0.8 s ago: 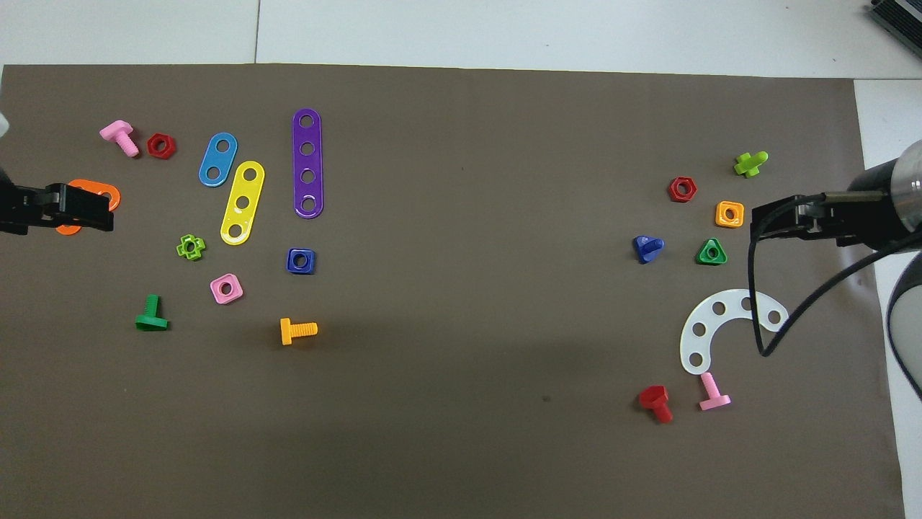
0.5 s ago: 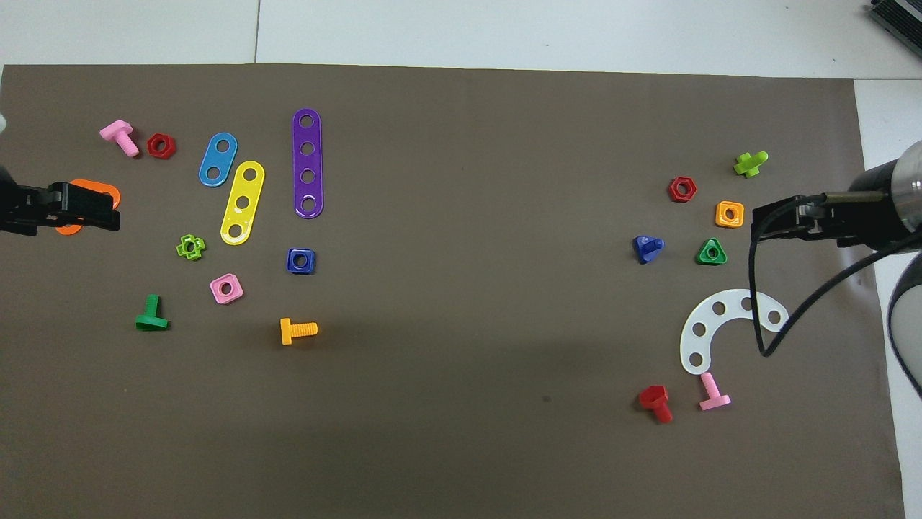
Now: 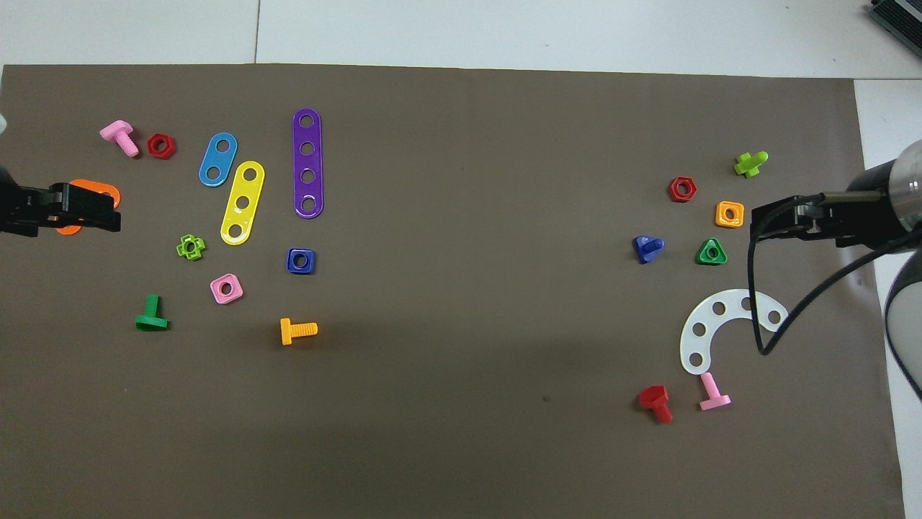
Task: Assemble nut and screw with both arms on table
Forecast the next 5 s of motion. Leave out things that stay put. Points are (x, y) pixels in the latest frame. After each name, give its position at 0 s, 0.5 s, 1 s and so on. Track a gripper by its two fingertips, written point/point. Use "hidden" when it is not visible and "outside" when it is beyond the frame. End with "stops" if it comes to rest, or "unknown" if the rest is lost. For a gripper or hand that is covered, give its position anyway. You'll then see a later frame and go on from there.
blue square nut: (301, 261) (301, 261) (301, 261) (301, 261) (301, 261) (301, 261) (298, 259) (287, 233) (327, 222) (370, 231) (419, 246)
blue screw: (648, 248) (648, 248) (648, 248) (648, 248) (648, 248) (621, 244) (544, 257) hidden (480, 285) stops
robot's left gripper: (110, 220)/(30, 225) (149, 226)/(75, 229) (249, 224)/(190, 228) (298, 235)/(248, 240) (326, 252)/(285, 254) (318, 252)/(286, 254) (312, 255)/(287, 256) (298, 223)/(271, 224) (338, 212)/(311, 214) (365, 207)/(338, 210) (431, 235)/(403, 239)
robot's right gripper: (838, 237)/(757, 233) (789, 214)/(720, 211) (730, 212)/(674, 209) (688, 230)/(642, 228) (673, 240)/(643, 240) (645, 238)/(635, 239) (544, 246)/(534, 245) (495, 266)/(485, 264) (490, 278)/(479, 276) (504, 275)/(471, 268) (603, 238)/(546, 221)

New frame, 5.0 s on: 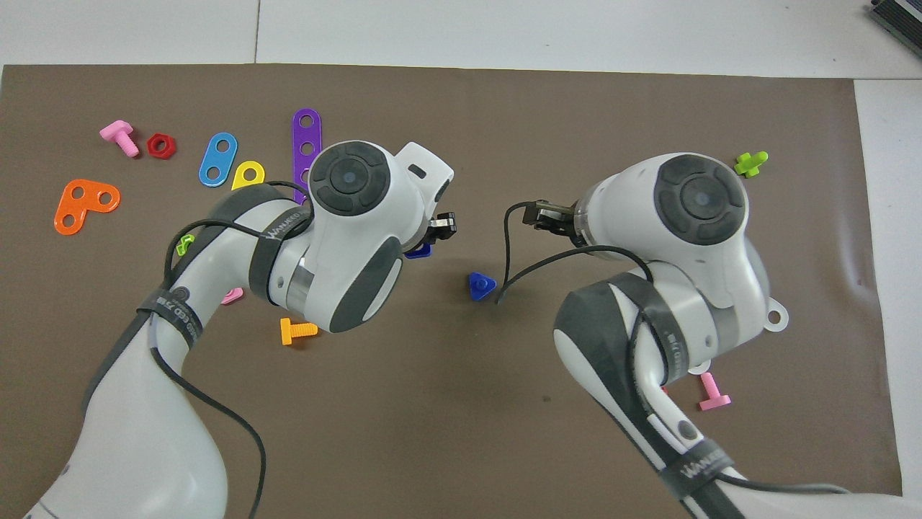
blue square nut: (418, 245) (476, 279) hidden hidden hidden (483, 290) stops
robot's left gripper: (428, 234)/(401, 238) (483, 265)/(457, 271) (487, 271)/(462, 277) (494, 278)/(469, 284) (499, 276)/(465, 283) (491, 253)/(438, 266) (346, 179)/(284, 195) (218, 204)/(150, 214) (178, 214)/(100, 221) (155, 208)/(79, 221) (150, 206)/(74, 220)
robot's right gripper: (599, 239)/(542, 222) (734, 226)/(670, 212) (800, 228)/(728, 220) (806, 231)/(733, 236) (808, 231)/(733, 238) (806, 236)/(731, 240) (804, 236)/(728, 240) stops

